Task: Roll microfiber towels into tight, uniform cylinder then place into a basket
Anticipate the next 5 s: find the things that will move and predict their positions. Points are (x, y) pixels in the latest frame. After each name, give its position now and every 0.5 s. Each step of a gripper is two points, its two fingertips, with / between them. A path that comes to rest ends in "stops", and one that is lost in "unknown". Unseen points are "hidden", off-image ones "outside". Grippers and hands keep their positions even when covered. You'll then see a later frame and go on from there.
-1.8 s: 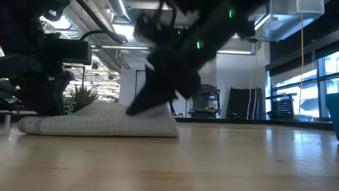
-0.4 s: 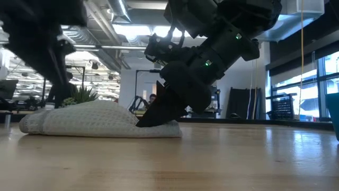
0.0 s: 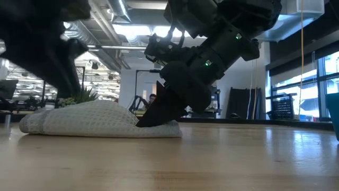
white waffle-weave towel: (99, 122) (107, 123) (107, 122) (107, 123) (106, 123) (107, 124) (108, 125) (111, 126) (112, 124) (112, 120) (110, 118)
robot's left gripper: (78, 88)/(71, 88) (78, 131)/(72, 135) (76, 134)/(70, 138) (74, 135)/(68, 139) (74, 135)/(67, 139) (90, 90)/(85, 90) (114, 112)/(112, 115) (111, 130)/(108, 134) (109, 131)/(107, 135) (109, 131)/(105, 136) (108, 132)/(104, 137)
robot's right gripper: (140, 133)/(143, 129) (141, 123)/(142, 119) (148, 105)/(146, 99) (165, 133)/(163, 125) (169, 135)/(169, 134) (170, 138)/(170, 137) (171, 140)/(171, 139) (174, 131)/(174, 131) (158, 111)/(159, 112) (155, 99)/(155, 101) (161, 112)/(162, 113)

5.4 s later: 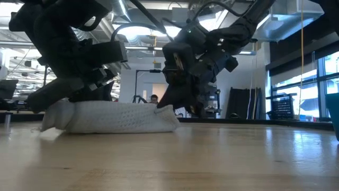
white waffle-weave towel: (109, 117) (98, 116) (88, 115) (86, 114) (78, 118) (68, 115) (63, 112) (66, 111) stops
robot's left gripper: (108, 133)/(105, 136) (99, 138)/(99, 138) (84, 143)/(84, 143) (84, 144)/(84, 144) (72, 147)/(72, 147) (49, 151)/(49, 151) (51, 156)/(51, 156) (55, 155)/(55, 155) (67, 148)/(67, 148) (79, 137)/(71, 140) (69, 99)/(62, 100)
robot's right gripper: (157, 108)/(158, 109) (156, 106)/(157, 107) (151, 100)/(151, 101) (147, 99)/(147, 100) (152, 98)/(152, 99) (141, 81)/(142, 83) (142, 98)/(143, 99) (145, 117)/(146, 118) (145, 130)/(145, 131) stops

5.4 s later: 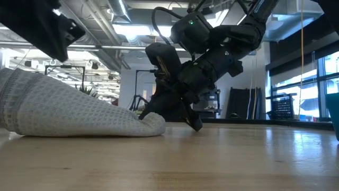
white waffle-weave towel: (68, 110) (74, 115) (80, 120) (81, 122) (81, 121) (81, 121) (82, 121) (83, 121) (84, 121) (84, 121) (89, 121)
robot's left gripper: (65, 61)/(60, 59) (43, 78)/(33, 77) (64, 123)/(59, 125) (60, 133)/(55, 136) (58, 134)/(54, 136) (58, 134)/(54, 136) (58, 134)/(54, 136) (57, 135)/(53, 137) (57, 135)/(53, 137) (59, 135)/(55, 137) (64, 134)/(59, 137)
robot's right gripper: (145, 130)/(146, 131) (145, 130)/(146, 131) (145, 130)/(146, 131) (141, 125)/(143, 128) (137, 120)/(139, 124) (137, 115)/(139, 119) (138, 115)/(139, 118) (137, 107)/(142, 117) (139, 78)/(142, 87) (140, 63)/(140, 68) (138, 69)/(136, 70)

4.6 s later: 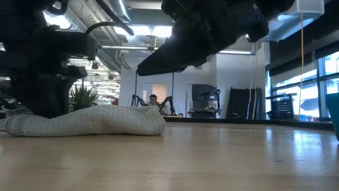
white waffle-weave towel: (84, 121) (91, 121) (98, 123) (106, 125) (114, 125) (123, 126) stops
robot's left gripper: (60, 135)/(56, 137) (66, 133)/(62, 136) (68, 137)/(62, 139) (76, 136)/(69, 137) (83, 133)/(76, 134) (93, 127)/(86, 128) (94, 126)/(88, 126) stops
robot's right gripper: (139, 65)/(138, 68) (141, 73)/(138, 74) (143, 75)/(140, 75) (147, 70)/(142, 72) (148, 73)/(144, 74) (152, 78)/(147, 79) (153, 88)/(148, 88) (154, 86)/(153, 89) (154, 79)/(157, 87) (127, 98)/(137, 97) (118, 140)/(134, 131)

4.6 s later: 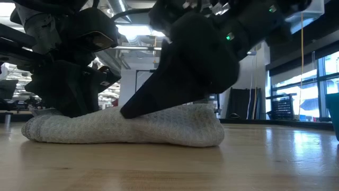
white waffle-weave towel: (125, 126) (125, 126) (124, 126) (121, 124) (119, 123) (118, 122) (118, 122) (115, 121) (163, 73) (256, 40) (328, 48)
robot's left gripper: (95, 124)/(89, 125) (96, 124)/(89, 124) (96, 124)/(89, 124) (96, 124)/(90, 124) (97, 123)/(91, 124) (101, 121)/(96, 122) (102, 121)/(95, 121) (98, 77)/(92, 75) (74, 52)/(69, 49) (71, 14)/(69, 12) (79, 16)/(79, 16)
robot's right gripper: (124, 108)/(135, 103) (118, 141)/(133, 132) (119, 143)/(133, 132) (122, 141)/(134, 136) (128, 139)/(130, 138) (128, 139)/(130, 138) (129, 140)/(130, 140) (128, 140)/(130, 139) (158, 91)/(159, 91) (246, 39)/(247, 41) outside

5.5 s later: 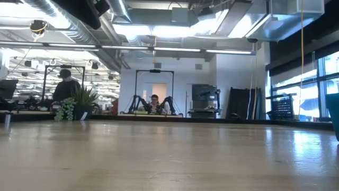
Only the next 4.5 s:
robot's left gripper: (96, 26)/(96, 25) (98, 27)/(98, 26) (96, 26)/(96, 26) (93, 23)/(93, 23) (93, 23)/(93, 23) (93, 23)/(93, 23) (106, 10)/(106, 10) outside outside outside
robot's right gripper: outside outside outside outside outside outside outside (232, 21)/(232, 21) outside outside

